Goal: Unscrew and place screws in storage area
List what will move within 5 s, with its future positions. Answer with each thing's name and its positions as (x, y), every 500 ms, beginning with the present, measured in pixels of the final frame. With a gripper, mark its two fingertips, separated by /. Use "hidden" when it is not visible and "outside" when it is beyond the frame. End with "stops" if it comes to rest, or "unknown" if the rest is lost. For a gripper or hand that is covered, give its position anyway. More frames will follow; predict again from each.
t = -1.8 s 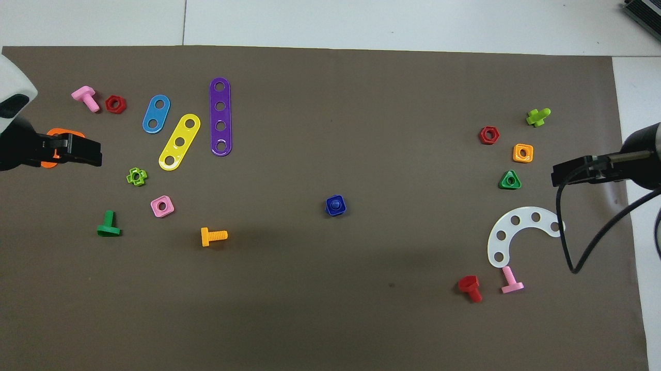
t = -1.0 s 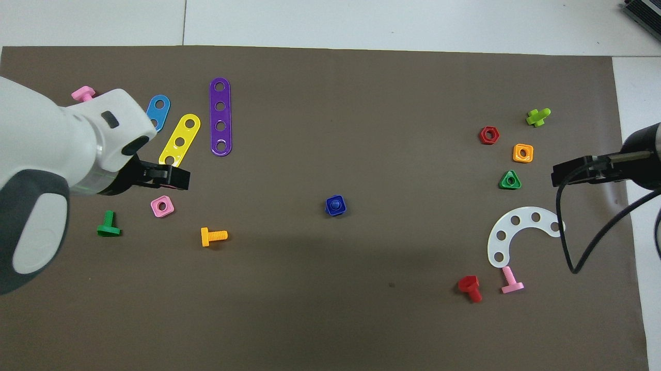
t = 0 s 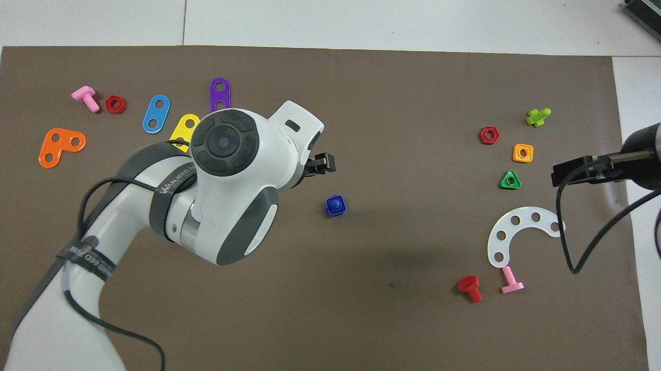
blue square nut: (336, 205) hidden hidden hidden hidden hidden hidden hidden (258, 166) (227, 177) (231, 181)
robot's left gripper: (322, 167)/(281, 174) (351, 193)/(317, 196) (350, 202)/(320, 203) (351, 203)/(324, 204) (348, 206)/(325, 207) (346, 207)/(328, 207) (348, 202)/(329, 203) (324, 178)/(303, 181) (250, 155)/(230, 155) (238, 183)/(220, 181) (241, 182)/(205, 178)
robot's right gripper: (615, 174)/(558, 179) (615, 174)/(557, 179) (612, 174)/(554, 180) (613, 174)/(556, 179) (614, 174)/(556, 179) (615, 174)/(557, 179) (616, 175)/(558, 179) (554, 174)/(499, 176) (464, 178)/(416, 179) (381, 187)/(343, 187) (351, 194)/(324, 196)

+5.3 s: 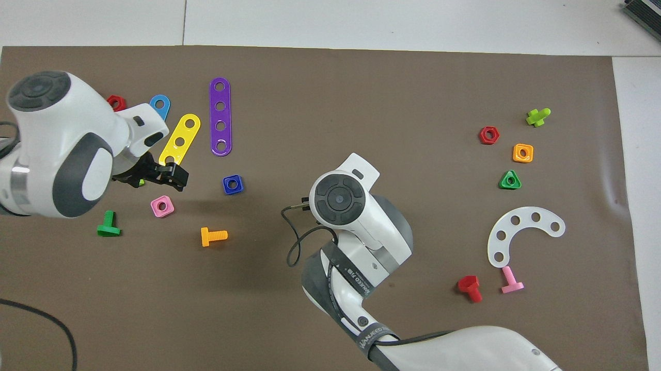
blue triangular-head screw: hidden hidden (403, 193) (457, 191) (480, 190) stops
robot's left gripper: (182, 184)/(142, 181) (109, 194)/(61, 196) (65, 184)/(9, 188) (66, 178)/(9, 182) (57, 176)/outside (49, 165)/outside (69, 176)/(11, 177) (74, 174)/(17, 175) stops
robot's right gripper: (346, 199)/(326, 201) (345, 197)/(338, 197) (410, 192)/(402, 193) (474, 195)/(467, 198) (493, 189)/(486, 191) (504, 183)/(479, 189) (559, 174)/(512, 178) (601, 162)/(545, 162) (628, 163)/(567, 163) (621, 167)/(560, 168) (619, 168)/(559, 168)

